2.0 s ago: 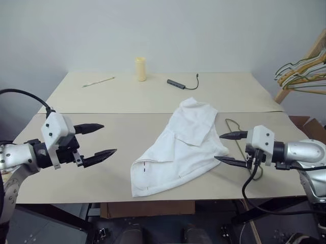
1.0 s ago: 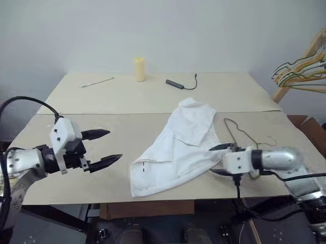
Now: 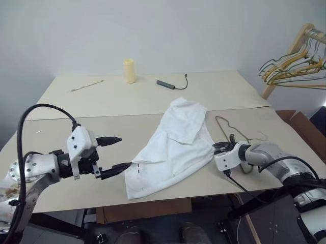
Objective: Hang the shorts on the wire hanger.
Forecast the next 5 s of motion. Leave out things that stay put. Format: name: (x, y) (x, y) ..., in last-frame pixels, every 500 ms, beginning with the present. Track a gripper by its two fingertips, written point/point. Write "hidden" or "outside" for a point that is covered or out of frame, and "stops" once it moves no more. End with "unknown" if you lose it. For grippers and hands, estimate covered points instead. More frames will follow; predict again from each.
white shorts: (171, 150) (170, 151) (170, 151) (168, 150) (165, 146) (165, 146) (165, 143) (165, 139) (160, 80) (159, 38) (154, 116)
olive green wire hanger: (239, 143) (239, 143) (239, 143) (238, 142) (236, 142) (236, 142) (235, 142) (235, 141) (237, 142) (239, 142) (224, 135)
left gripper: (122, 139)/(132, 163) (135, 159)/(141, 184) (131, 169)/(131, 194) (126, 180)/(126, 185) (119, 172)/(118, 178) (121, 164)/(120, 188) (122, 152)/(121, 168) (123, 139)/(123, 146) (120, 65)/(121, 68) outside (120, 129)/(121, 132)
right gripper: (212, 145)/(213, 154) (209, 148)/(210, 152) (207, 150)/(208, 152) (207, 149)/(208, 152) (204, 148)/(206, 151) (203, 148)/(205, 151) (202, 140)/(203, 143) (200, 130)/(201, 133) (195, 54)/(196, 57) (201, 36)/(202, 39) (197, 126)/(198, 129)

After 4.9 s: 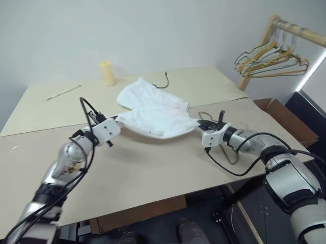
white shorts: (155, 110) (150, 137) (152, 153) (153, 164) (154, 167) (154, 169) (154, 170) (152, 170) (146, 170) (142, 170) (140, 171)
olive green wire hanger: (225, 135) (223, 136) (224, 137) (227, 138) (230, 139) (233, 140) (233, 134) (224, 116) (192, 106) (168, 106) (168, 110)
left gripper: (121, 116)/(122, 119) (115, 173)/(116, 176) (116, 196)/(116, 202) (123, 202)/(121, 215) (130, 171)/(131, 187) (137, 140)/(142, 160) (141, 129)/(147, 149) (141, 117)/(148, 135) (137, 100)/(145, 116) (136, 91)/(142, 105) (132, 96)/(136, 111)
right gripper: (197, 121)/(198, 125) (198, 141)/(200, 145) (203, 158)/(206, 163) (210, 170)/(213, 178) (225, 166)/(227, 172) (240, 162)/(241, 165) (247, 149)/(248, 152) (244, 127)/(244, 130) (226, 106)/(225, 109) (211, 97)/(210, 100) (209, 99)/(208, 102)

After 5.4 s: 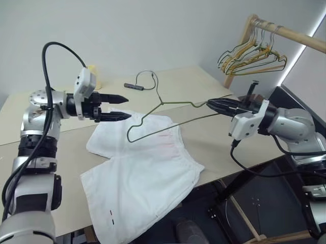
white shorts: (138, 171) (138, 171) (138, 171) (138, 171) (142, 170) (146, 170) (147, 170) (148, 170) (149, 169) (151, 169) (154, 167)
olive green wire hanger: (167, 113) (164, 109) (160, 103) (154, 111) (165, 124) (167, 127) (169, 127) (184, 131) (202, 137) (220, 142) (215, 140)
left gripper: (129, 100)/(131, 116) (138, 125)/(139, 140) (139, 131)/(139, 133) (130, 133)/(130, 135) (135, 135)/(135, 137) (138, 137)/(138, 140) (140, 135)/(140, 146) (138, 133)/(139, 150) (135, 133)/(137, 153) (132, 132)/(136, 156) (128, 133)/(133, 158)
right gripper: (207, 101)/(206, 104) (205, 97)/(203, 101) (204, 90)/(203, 94) (206, 101)/(201, 119) (203, 117)/(199, 138) (195, 131)/(193, 141) (194, 142)/(193, 146) (203, 153)/(203, 156) (214, 165)/(214, 167) (225, 177)/(225, 179) (222, 172)/(223, 174)

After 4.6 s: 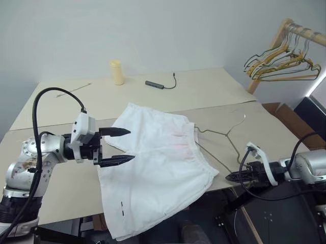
white shorts: (152, 169) (155, 166) (157, 164) (159, 163) (158, 158) (157, 154) (151, 159) (146, 164) (143, 164) stops
olive green wire hanger: (220, 142) (214, 139) (209, 136) (210, 131) (202, 117) (185, 104) (172, 119) (165, 120) (162, 119) (150, 112) (147, 110)
left gripper: (131, 132)/(135, 157) (128, 133)/(133, 158) (125, 135)/(130, 160) (124, 134)/(129, 159) (123, 127)/(128, 153) (114, 105)/(120, 132) (131, 109)/(130, 134) (134, 116)/(139, 134) (133, 126)/(134, 129) (123, 128)/(123, 131) (123, 128)/(123, 130)
right gripper: (226, 177)/(226, 179) (222, 171)/(222, 173) (218, 165)/(219, 168) (219, 160)/(220, 163) (215, 143)/(216, 145) (208, 121)/(207, 124) (200, 131)/(199, 134) (196, 133)/(195, 136) (193, 129)/(190, 138) (230, 112)/(215, 128) (191, 138)/(181, 147)

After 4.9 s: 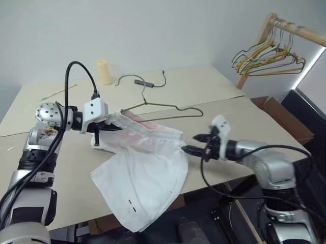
white shorts: (141, 164) (145, 164) (150, 164) (152, 163) (157, 159) (161, 155) (167, 154) (170, 154) (172, 156) (192, 150) (224, 136)
olive green wire hanger: (148, 109) (146, 114) (142, 126) (143, 138) (148, 127) (151, 116) (156, 115) (161, 116) (169, 120) (201, 114) (247, 101)
left gripper: (123, 127)/(123, 129) (122, 132)/(122, 134) (119, 139)/(119, 141) (115, 144)/(115, 146) (121, 139)/(121, 141) (126, 134)/(126, 136) (131, 130)/(131, 133) (134, 130)/(134, 133) (140, 122)/(140, 134) (145, 102)/(147, 120) (148, 80)/(154, 98)
right gripper: (193, 137)/(181, 148) (183, 140)/(182, 143) (189, 140)/(190, 142) (193, 138)/(194, 140) (185, 140)/(185, 143) (182, 136)/(174, 145) (193, 118)/(188, 134) (194, 122)/(191, 131) (196, 135)/(195, 138) (218, 136)/(217, 138) (250, 131)/(249, 134)

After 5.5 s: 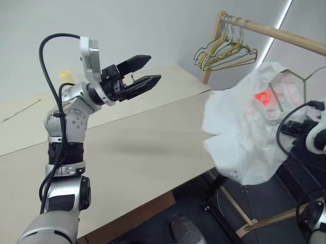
white shorts: (256, 123) (278, 127) (283, 132) (289, 134) (295, 132) (298, 134) (300, 140) (301, 141) (303, 141) (305, 154) (307, 163)
olive green wire hanger: (293, 88) (319, 91) (324, 98) hidden hidden hidden hidden hidden hidden hidden hidden
left gripper: (151, 57)/(161, 76) (150, 55)/(160, 74) (151, 54)/(160, 72) (152, 54)/(161, 72) (149, 59)/(159, 77) (146, 65)/(157, 82) (145, 66)/(156, 84) (146, 65)/(158, 85) (149, 65)/(160, 86) (151, 65)/(161, 86) (152, 66)/(161, 86)
right gripper: (282, 127)/(281, 130) (300, 120)/(299, 123) (304, 125)/(303, 128) (303, 125)/(302, 127) (310, 109)/(309, 112) (318, 101)/(317, 104) (320, 113)/(318, 117) (319, 118)/(318, 121) (319, 121)/(317, 124) outside outside

